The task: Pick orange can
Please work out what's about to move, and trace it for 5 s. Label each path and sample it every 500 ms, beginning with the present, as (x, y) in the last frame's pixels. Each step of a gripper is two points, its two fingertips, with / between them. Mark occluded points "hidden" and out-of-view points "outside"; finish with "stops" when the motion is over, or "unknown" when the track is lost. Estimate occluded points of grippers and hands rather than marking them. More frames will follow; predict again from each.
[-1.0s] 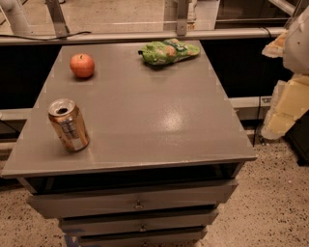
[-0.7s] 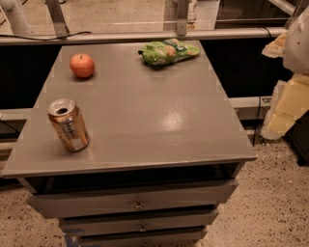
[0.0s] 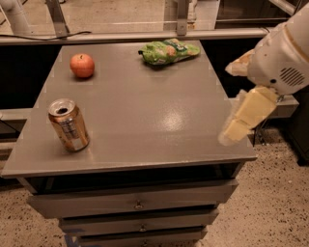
orange can: (69, 125) (69, 125) (69, 125) (69, 125) (69, 125) (69, 125) (69, 125) (68, 122) (63, 114) (55, 115) (55, 118)
robot gripper: (223, 141)/(227, 69) (162, 142)/(178, 72) (106, 136)/(138, 65) (104, 138)/(135, 68) (95, 147)/(126, 78) (87, 155)/(117, 88) (78, 156)/(106, 98) (68, 148)/(91, 104) (58, 130)/(71, 106) (50, 131)/(65, 108) (46, 137)/(70, 105)

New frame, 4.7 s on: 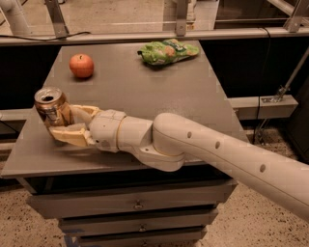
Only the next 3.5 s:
orange can: (56, 114) (54, 119) (55, 121) (55, 121) (55, 121) (54, 113) (59, 104) (65, 98)
robot gripper: (50, 130)/(65, 107) (44, 141)/(73, 104) (42, 151)/(82, 103) (42, 157)/(86, 101) (34, 145)/(71, 103) (34, 123)/(59, 95) (40, 110)/(61, 87) (45, 103)/(67, 81)

